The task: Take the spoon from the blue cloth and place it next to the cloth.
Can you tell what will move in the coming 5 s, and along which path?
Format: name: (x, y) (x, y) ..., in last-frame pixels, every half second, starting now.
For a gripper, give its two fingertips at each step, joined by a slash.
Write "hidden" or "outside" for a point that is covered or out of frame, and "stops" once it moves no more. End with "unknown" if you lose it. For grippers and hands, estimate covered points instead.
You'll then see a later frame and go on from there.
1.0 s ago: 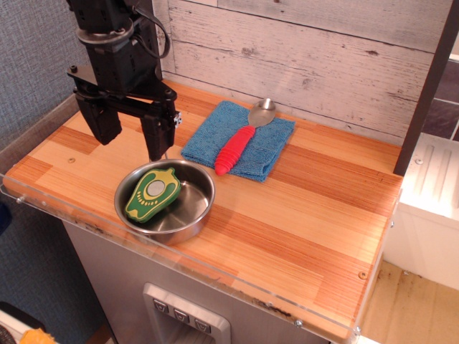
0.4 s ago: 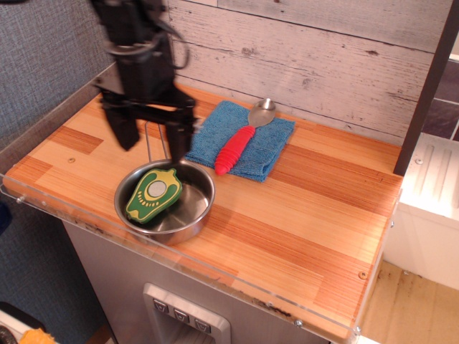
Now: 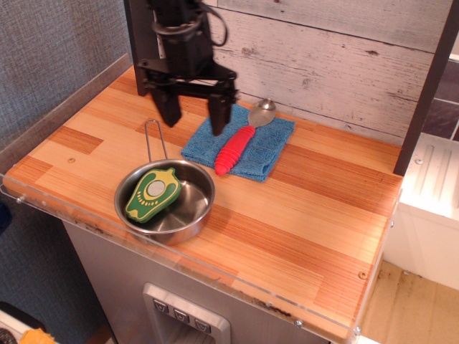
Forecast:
red-handled spoon: (245, 136) (245, 136) (245, 136) (245, 138) (245, 141) (245, 141) (245, 141) (245, 141) (244, 141) (243, 138) (242, 122)
blue cloth: (239, 140) (239, 140) (239, 140) (240, 142) (242, 144) (242, 144) (242, 144) (242, 144) (242, 144) (242, 146) (242, 151)
black robot gripper: (172, 125)/(217, 134) (191, 137)/(235, 148) (202, 150)/(245, 162) (210, 156)/(247, 167) (214, 158)/(246, 168) (213, 150)/(256, 162) (219, 139)/(263, 152) (220, 146)/(259, 158) (228, 150)/(249, 158) (229, 148)/(249, 155) (227, 133)/(249, 139)

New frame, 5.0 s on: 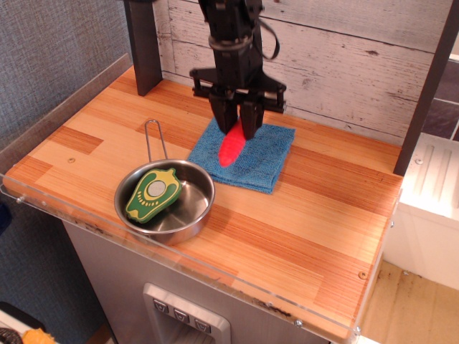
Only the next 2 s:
red-handled spoon: (242, 122) (274, 163) (306, 205) (306, 214) (306, 221)
black robot gripper: (227, 133)/(249, 139) (257, 175)/(280, 184) (287, 216)/(312, 229) (259, 198)/(295, 213) (216, 159)/(269, 180)

